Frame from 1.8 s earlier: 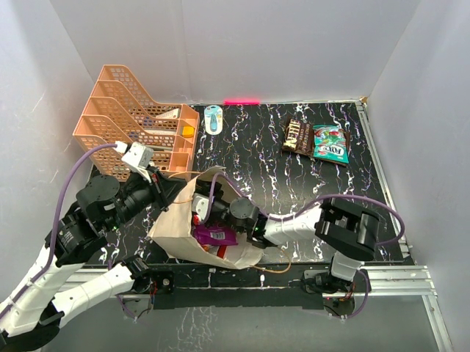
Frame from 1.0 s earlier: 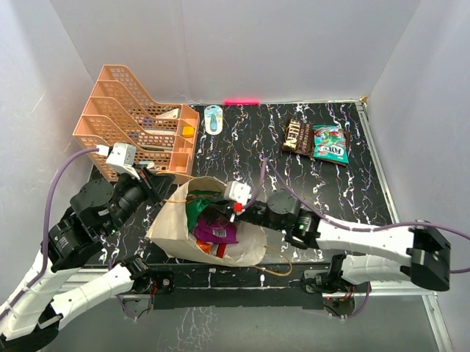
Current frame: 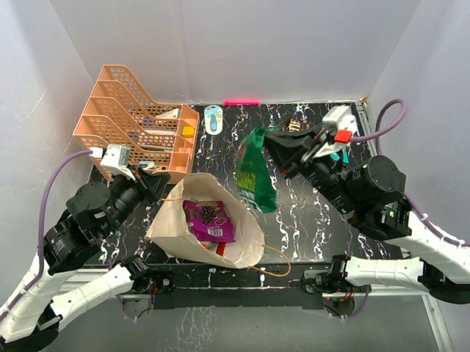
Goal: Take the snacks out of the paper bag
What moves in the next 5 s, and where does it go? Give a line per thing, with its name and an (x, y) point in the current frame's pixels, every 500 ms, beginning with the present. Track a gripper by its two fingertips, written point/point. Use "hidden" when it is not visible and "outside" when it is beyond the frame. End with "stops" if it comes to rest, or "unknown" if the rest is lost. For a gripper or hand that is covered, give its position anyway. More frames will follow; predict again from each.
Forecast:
large dark green snack bag: (255, 172) (283, 148) (269, 181) (299, 189) (305, 187) (310, 184) stops
purple snack bag: (209, 221) (209, 221) (208, 221) (209, 221) (209, 221) (209, 221) (213, 222) (216, 223) (217, 220) (217, 215) (213, 215)
robot's left gripper: (168, 173)/(168, 174) (168, 173)/(168, 174) (165, 174)/(165, 174) (167, 173)/(167, 173) (166, 174)/(166, 174) (170, 174)/(170, 174) (193, 181)/(194, 181) (198, 184)/(198, 185) (199, 188)/(199, 189) (199, 190)/(199, 190) (189, 189)/(189, 189)
robot's right gripper: (258, 131)/(260, 130) (282, 121)/(284, 120) (279, 152)/(281, 151) (331, 189)/(333, 189) (336, 176)/(338, 176) (336, 158)/(355, 159) (244, 192)/(249, 172) (220, 243)/(218, 236) (222, 240)/(219, 220) (209, 230)/(208, 215) (208, 216)/(209, 214)

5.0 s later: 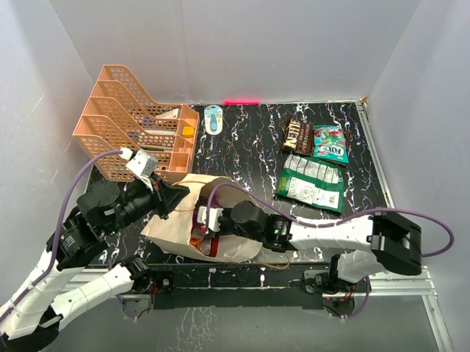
paper bag: (203, 220) (204, 224) (204, 223) (202, 222) (201, 221) (200, 220) (200, 218) (200, 218) (198, 219) (194, 237) (194, 248)
purple snack bag: (212, 216) (211, 217) (211, 216) (210, 214) (210, 214) (222, 215) (260, 179) (309, 168) (337, 168) (327, 174) (326, 178)
orange snack bag: (198, 238) (200, 239) (200, 238) (199, 236) (197, 236) (194, 234) (191, 231) (188, 229) (184, 229) (180, 236) (181, 241)
red Doritos bag: (208, 238) (209, 240) (207, 240) (205, 238) (203, 238) (202, 235) (201, 232) (199, 231) (195, 232) (189, 246) (190, 255)
small light green packet: hidden hidden hidden hidden hidden (192, 207) (191, 205) (190, 203) (189, 202) (200, 213) (204, 220)
robot's left gripper: (189, 189)/(189, 189) (185, 188)/(186, 188) (188, 189)/(188, 189) (187, 189)/(187, 189) (183, 190)/(184, 190) (176, 188)/(177, 188) (171, 187)/(172, 187) (168, 188)/(169, 188) (166, 192)/(166, 192) (160, 195)/(160, 195) (165, 195)/(166, 196)
robot's right gripper: (208, 216)/(209, 214) (216, 212)/(216, 210) (210, 240)/(212, 212) (200, 218)/(201, 206) (206, 215)/(207, 210) (223, 222)/(224, 216) (261, 187)/(264, 182) (310, 160)/(314, 157) (335, 175)/(337, 171) (326, 172)/(327, 168) (322, 191)/(324, 175)

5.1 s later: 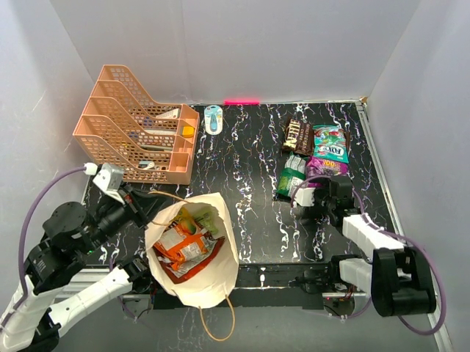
paper bag: (194, 250) (193, 249) (191, 242) (189, 236) (187, 229) (193, 221) (197, 222) (194, 234) (195, 240) (195, 240) (193, 236)
orange snack bag: (181, 242) (184, 242) (182, 241) (179, 239) (178, 240) (182, 234) (191, 235) (197, 235) (193, 243) (195, 239) hidden
red Doritos bag: (190, 256) (191, 257) (190, 253) (187, 249) (188, 246) (192, 237) (198, 233) (198, 243) (195, 249) (195, 247) (193, 245)
robot's left gripper: (169, 193)/(169, 193) (181, 174)/(182, 174) (180, 158)/(180, 158) (174, 149)/(175, 149) (167, 147)/(168, 147) (164, 151)/(164, 151) (198, 175)/(198, 175) (201, 186)/(201, 186) (198, 191)/(198, 191) stops
robot's right gripper: (320, 200)/(324, 179) (312, 193)/(327, 169) (255, 183)/(267, 158) (187, 239)/(191, 202) (193, 222)/(195, 210) (200, 211)/(203, 199) (191, 260)/(192, 248) (178, 283)/(176, 270) (196, 260)/(196, 241) (197, 258)/(194, 240) (185, 252)/(179, 229)

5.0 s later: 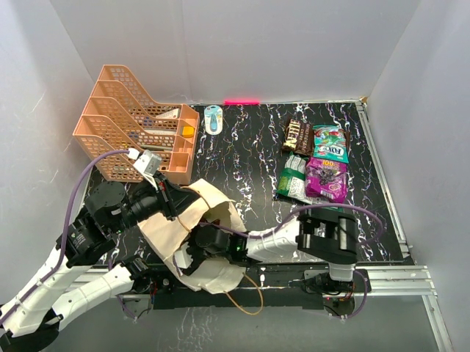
paper bag: (192, 236) (189, 229) (189, 226) (190, 225) (190, 224) (190, 223) (190, 223) (189, 222) (190, 223) (192, 225) (196, 228)
orange snack bag: hidden hidden (194, 226) (206, 232) (242, 211) (294, 153) (315, 130) (314, 130) (314, 133) stops
red Doritos bag: (193, 245) (188, 239) (185, 238) (184, 236) (183, 233) (182, 233) (182, 233) (181, 232) (181, 233) (185, 236) (188, 240)
robot's left gripper: (200, 193)/(200, 194) (192, 194)/(192, 194) (181, 192)/(182, 192) (175, 189)/(175, 189) (169, 186)/(169, 186) (167, 185)/(168, 185) (169, 186)/(169, 187) (166, 186)/(167, 186) (166, 186)/(167, 186) (173, 187)/(174, 187) (189, 199)/(190, 200)
robot's right gripper: (183, 250)/(178, 227) (176, 230)/(175, 225) (184, 231)/(184, 226) (206, 234)/(207, 229) (246, 225)/(247, 220) (285, 159)/(289, 157) (310, 133)/(312, 132) (312, 121)/(314, 119) (310, 132)/(312, 130) (292, 142)/(316, 135) (258, 185)/(267, 159)

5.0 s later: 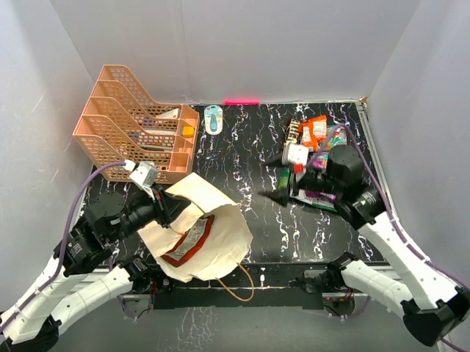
red Doritos bag: (188, 241) (189, 242) (189, 242) (188, 241) hidden hidden (198, 231) (208, 233) (239, 198) (260, 170) (274, 145)
robot's left gripper: (190, 200)/(190, 200) (198, 201)/(199, 201) (199, 200)/(199, 201) (199, 201)/(199, 202) (200, 202)/(200, 202) (194, 204)/(195, 204) (185, 197)/(186, 197) (179, 193)/(180, 193) (172, 193)/(173, 193) stops
robot's right gripper: (257, 190)/(263, 163) (229, 261)/(222, 243) (217, 246)/(210, 235) (214, 239)/(202, 226) (192, 231)/(187, 222) (185, 217)/(185, 215) (201, 225)/(201, 223) (225, 219)/(225, 217) (268, 176)/(269, 173) (298, 163)/(300, 161) (303, 144)/(304, 144)

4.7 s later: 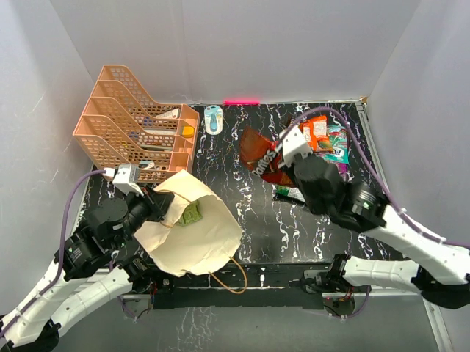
red Doritos bag: (265, 158) (282, 134) (297, 111) (312, 113) (320, 120) (318, 125) (315, 128) (316, 128) (318, 125) stops
robot's left gripper: (171, 193)/(172, 193) (167, 194)/(168, 194) (162, 194)/(163, 194) (158, 194)/(160, 194) (154, 195)/(156, 195) (154, 196)/(156, 196) (154, 197)/(156, 197) (162, 197)/(164, 198) (171, 198)/(173, 199) (178, 200)/(179, 201) (187, 208)/(188, 208)
robot's right gripper: (295, 156)/(298, 155) (294, 133)/(296, 133) (292, 102)/(293, 102) (304, 87)/(305, 89) (314, 113)/(316, 114) (313, 132)/(314, 133) (308, 139)/(309, 140) (302, 145)/(305, 150) (288, 146)/(304, 152) (245, 186)/(258, 173) (218, 254)/(212, 237)

